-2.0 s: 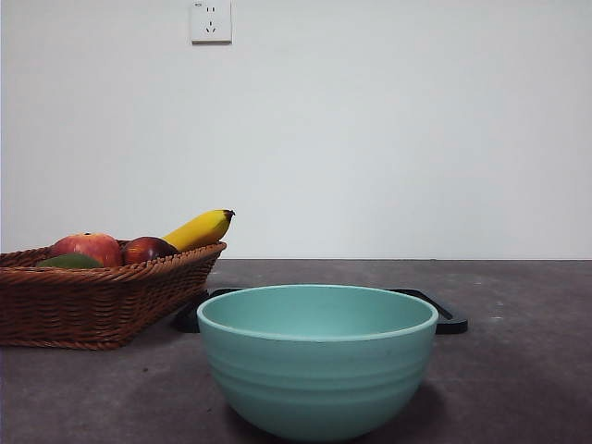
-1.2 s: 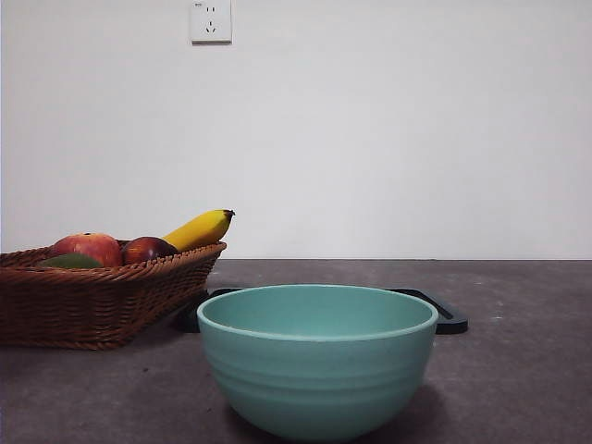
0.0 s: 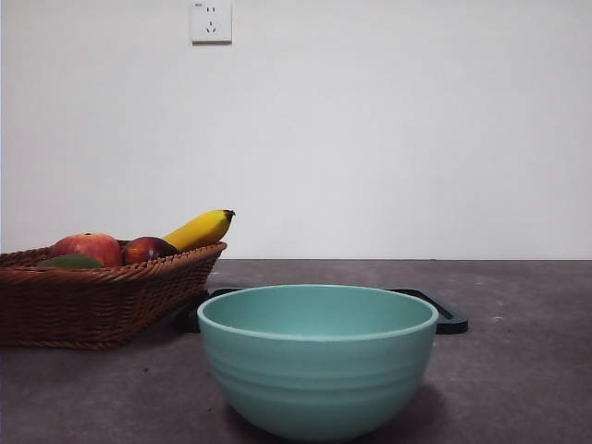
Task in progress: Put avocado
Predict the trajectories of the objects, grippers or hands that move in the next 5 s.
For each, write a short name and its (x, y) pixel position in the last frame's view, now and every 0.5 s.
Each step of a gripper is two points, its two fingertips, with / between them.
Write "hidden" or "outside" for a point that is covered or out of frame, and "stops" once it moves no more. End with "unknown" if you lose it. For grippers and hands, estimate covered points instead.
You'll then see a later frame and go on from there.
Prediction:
green avocado: (70, 276) (70, 276) (70, 276) (70, 276) (68, 276) (75, 234) (109, 140) (195, 131) (303, 271) (313, 330) (325, 352)
left gripper: outside (0, 102)/(54, 85) (24, 212)/(96, 199) (39, 272)/(107, 264) (42, 287)/(102, 283) (50, 238)/(110, 243) (79, 141)/(155, 144) (161, 135)/(255, 134) (280, 266)/(364, 282) (299, 323)/(374, 346) (301, 327)/(377, 354)

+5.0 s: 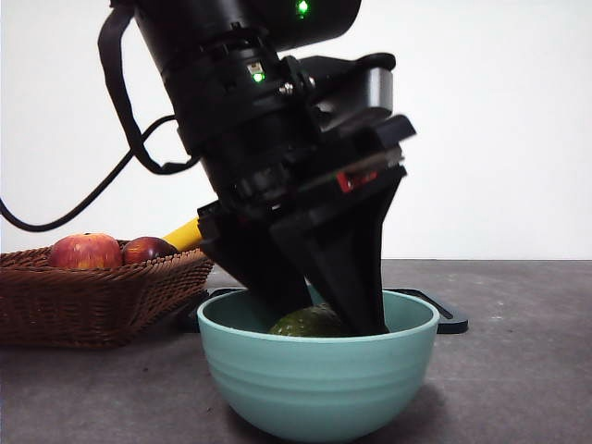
green avocado: (326, 352) (328, 352) (328, 352) (328, 352) (328, 352) (330, 349) (306, 316) hidden (316, 274) stops
teal bowl: (317, 359) (317, 359) (317, 359) (317, 359) (317, 359) (320, 358) (297, 323) (320, 205) (312, 278) stops
left gripper: (302, 327)/(377, 354) (187, 131)/(243, 115) (77, 64)/(92, 8) (21, 71)/(9, 0) stops
right gripper: outside outside (475, 45)/(521, 108) (421, 129)/(469, 174) (341, 275)/(395, 284) (357, 316)/(370, 312) (352, 286)/(365, 284) (368, 188)/(378, 187) (356, 265)/(364, 264) (352, 256)/(372, 255) outside

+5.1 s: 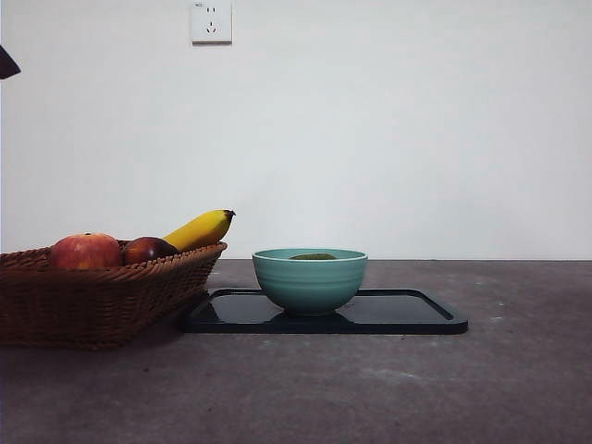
left gripper: (19, 72)/(5, 0) (19, 72)/(5, 0) (22, 45)/(32, 3) (26, 32)/(31, 19) outside outside outside outside outside outside outside
right gripper: outside (529, 0)/(538, 22) (527, 0)/(532, 14) (525, 0)/(528, 7) (524, 0)/(528, 6) (524, 0)/(528, 6) (524, 0)/(528, 6) (524, 0)/(528, 6) (524, 0)/(528, 6) outside outside

